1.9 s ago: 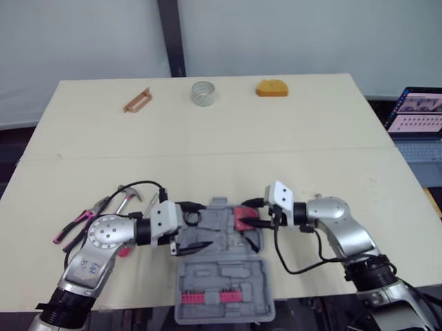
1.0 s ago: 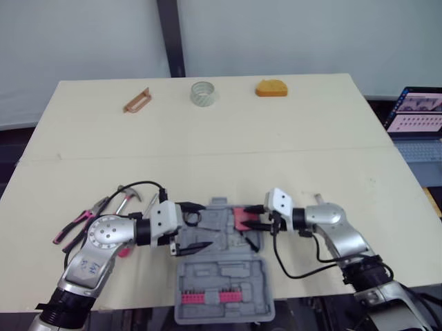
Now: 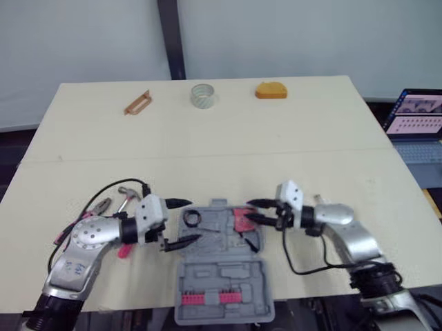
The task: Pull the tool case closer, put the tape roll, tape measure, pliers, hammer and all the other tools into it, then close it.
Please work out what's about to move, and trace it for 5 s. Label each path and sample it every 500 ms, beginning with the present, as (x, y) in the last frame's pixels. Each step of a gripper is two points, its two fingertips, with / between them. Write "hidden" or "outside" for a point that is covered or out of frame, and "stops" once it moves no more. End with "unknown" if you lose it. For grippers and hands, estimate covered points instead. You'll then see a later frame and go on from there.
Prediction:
pink tape measure: (244, 220) (244, 220) (241, 220) (240, 220) (241, 220) (240, 220) (241, 220) (243, 221) (239, 221) (235, 220) (233, 220)
pink and black pliers: (84, 225) (82, 226) (78, 229) (77, 231) (78, 230) (77, 230) (77, 230) (79, 228) (74, 232) (70, 236) (67, 239)
black tape roll: (192, 219) (191, 219) (188, 220) (187, 221) (187, 221) (187, 221) (187, 220) (190, 220) (186, 221) (182, 222) (180, 223)
clear tester screwdriver: (328, 217) (325, 217) (323, 215) (321, 214) (322, 215) (322, 215) (322, 215) (325, 215) (320, 214) (317, 212) (314, 212)
left gripper: (193, 203)/(202, 235) (86, 214)/(109, 233) (43, 232)/(72, 245) (16, 244)/(49, 253) (17, 244)/(49, 252) (41, 234)/(70, 247) (68, 222)/(93, 236) (61, 212)/(88, 224) (77, 219)/(97, 229) (68, 221)/(89, 234) (63, 226)/(84, 240)
right gripper: (246, 202)/(243, 215) (345, 199)/(327, 215) (372, 212)/(352, 225) (387, 219)/(366, 230) (383, 215)/(362, 227) (364, 204)/(345, 219) (311, 191)/(299, 212) (235, 181)/(233, 214) (220, 176)/(221, 214) stops

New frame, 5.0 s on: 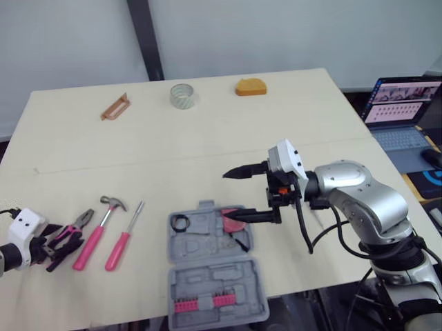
pink and black pliers: (67, 239) (79, 221) (91, 202) (129, 193) (178, 196) (183, 196) (184, 195) (185, 194) (190, 192) (200, 191) (208, 210)
left gripper: (63, 226)/(84, 240) (78, 209)/(95, 222) (93, 191)/(107, 205) (132, 183)/(140, 198) (181, 187)/(182, 203) (186, 187)/(187, 203) (189, 186)/(190, 202) (190, 185)/(190, 202) (194, 179)/(195, 204) (189, 178)/(192, 212) (155, 211)/(161, 248)
right gripper: (222, 177)/(222, 215) (223, 169)/(222, 207) (223, 162)/(222, 199) (218, 164)/(218, 199) (207, 177)/(207, 208) (202, 181)/(200, 209) (201, 185)/(200, 204) (202, 188)/(201, 198) (206, 187)/(205, 194) (214, 187)/(214, 193) (224, 204)/(224, 212)

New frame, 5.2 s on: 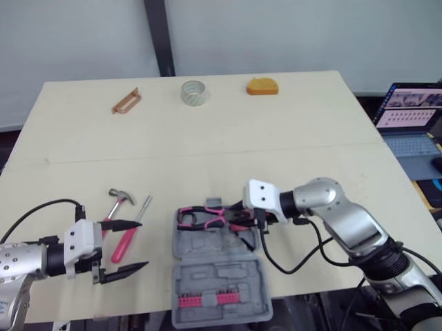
pink and black pliers: (209, 218) (220, 229) (216, 234) (212, 240) (209, 241) (209, 241) (209, 242) stops
left gripper: (142, 224)/(149, 262) (147, 233)/(155, 272) (148, 234)/(156, 273) (149, 236)/(158, 274) (149, 234)/(158, 271) (149, 233)/(158, 270) (149, 232)/(159, 269) (150, 229)/(160, 264) (152, 227)/(162, 262) stops
right gripper: (227, 210)/(227, 220) (234, 220)/(234, 231) (231, 227)/(230, 237) (227, 234)/(227, 242) (224, 236)/(223, 243) (224, 235)/(223, 243) (223, 231)/(223, 248) (209, 228)/(210, 235) (204, 229)/(205, 233) (204, 232)/(205, 235) (204, 234)/(205, 237)

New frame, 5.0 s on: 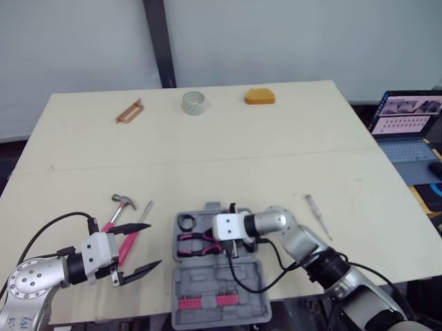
pink tape measure: hidden hidden (240, 221) (238, 221) (238, 221) (238, 221) (242, 221) (244, 217) (246, 211) (245, 203) (244, 199)
pink and black pliers: (210, 245) (210, 245) (209, 244) (207, 244) (208, 243) (208, 243) (212, 243) (214, 239) (216, 230) (216, 222) (215, 219)
grey tool case: (220, 268) (220, 268) (220, 267) (218, 267) (218, 266) (218, 266) (222, 265) (225, 261) (224, 251) (223, 242) (224, 239)
black tape roll: (186, 223) (186, 223) (186, 222) (184, 222) (185, 221) (184, 221) (189, 221) (191, 218) (194, 208) (195, 201) (193, 200)
clear tester screwdriver: (318, 217) (320, 217) (321, 215) (318, 214) (320, 214) (320, 214) (325, 216) (328, 218) stops
left gripper: (152, 225)/(162, 260) (151, 219)/(163, 252) (90, 215)/(112, 238) (14, 241)/(46, 253) (57, 237)/(75, 250) (157, 257)/(159, 259) (177, 262)/(178, 265) (186, 256)/(187, 259) (187, 244)/(187, 246) (188, 235)/(189, 238) (189, 234)/(189, 236)
right gripper: (204, 234)/(205, 237) (207, 230)/(207, 234) (296, 199)/(291, 208) (379, 208)/(360, 221) (358, 199)/(343, 216) (279, 247)/(278, 250) (262, 251)/(262, 254) (259, 250)/(259, 252) (258, 243)/(258, 245) (257, 234)/(257, 236) (257, 229)/(257, 231)

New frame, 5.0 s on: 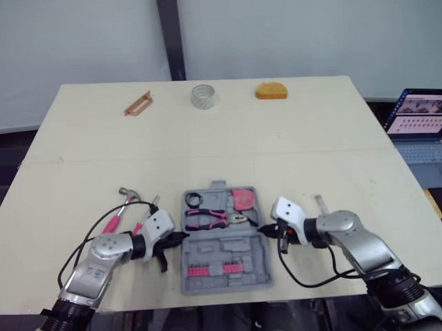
clear tester screwdriver: (328, 218) (328, 218) (328, 218) (328, 218) (328, 218) (325, 216) (323, 215) stops
left gripper: (189, 234)/(189, 236) (188, 230)/(189, 232) (189, 229)/(189, 231) (189, 229)/(189, 231) (189, 229)/(189, 231) (165, 225)/(169, 230) (85, 217)/(106, 232) (23, 234)/(52, 243) (26, 229)/(55, 238) (28, 224)/(58, 234) (39, 225)/(68, 233)
right gripper: (257, 229)/(257, 231) (256, 228)/(256, 230) (256, 227)/(256, 229) (256, 226)/(256, 228) (256, 226)/(256, 228) (277, 219)/(274, 224) (342, 198)/(329, 213) (378, 207)/(359, 220) (373, 203)/(354, 216) (369, 199)/(349, 211) (365, 196)/(347, 208)

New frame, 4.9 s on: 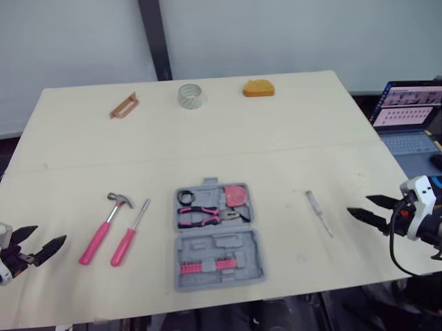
pink tape measure: (236, 196) (243, 197) (249, 197) (247, 197) (243, 197) (248, 197) stops
pink and black pliers: (208, 217) (215, 216) (220, 215) (218, 214) (215, 215) (219, 214) (221, 214) stops
grey tool case: (218, 236) (223, 235) (228, 234) (226, 234) (223, 234) (227, 234) stops
black tape roll: (186, 198) (193, 197) (199, 195) (198, 195) (193, 196) (198, 195) (201, 194) hidden hidden hidden hidden
clear tester screwdriver: (319, 214) (327, 219) (333, 221) (331, 220) (327, 218) (332, 220) (335, 222) (335, 222) (336, 222) (335, 222) (333, 221)
left gripper: (39, 226)/(67, 234) (41, 221)/(70, 230) (42, 218)/(71, 227) (31, 218)/(61, 227) (23, 224)/(53, 233) (101, 193)/(121, 213) (200, 173)/(208, 208) (246, 178)/(250, 217) (249, 181)/(253, 220) (249, 184)/(252, 223) (249, 185)/(253, 224)
right gripper: (365, 197)/(347, 208) (365, 196)/(346, 208) (365, 195)/(346, 206) (375, 203)/(355, 214) (380, 208)/(361, 219) (366, 201)/(346, 211) (353, 200)/(329, 210) (349, 208)/(323, 215) (347, 213)/(319, 218) (340, 217)/(322, 220) (334, 218)/(326, 220)

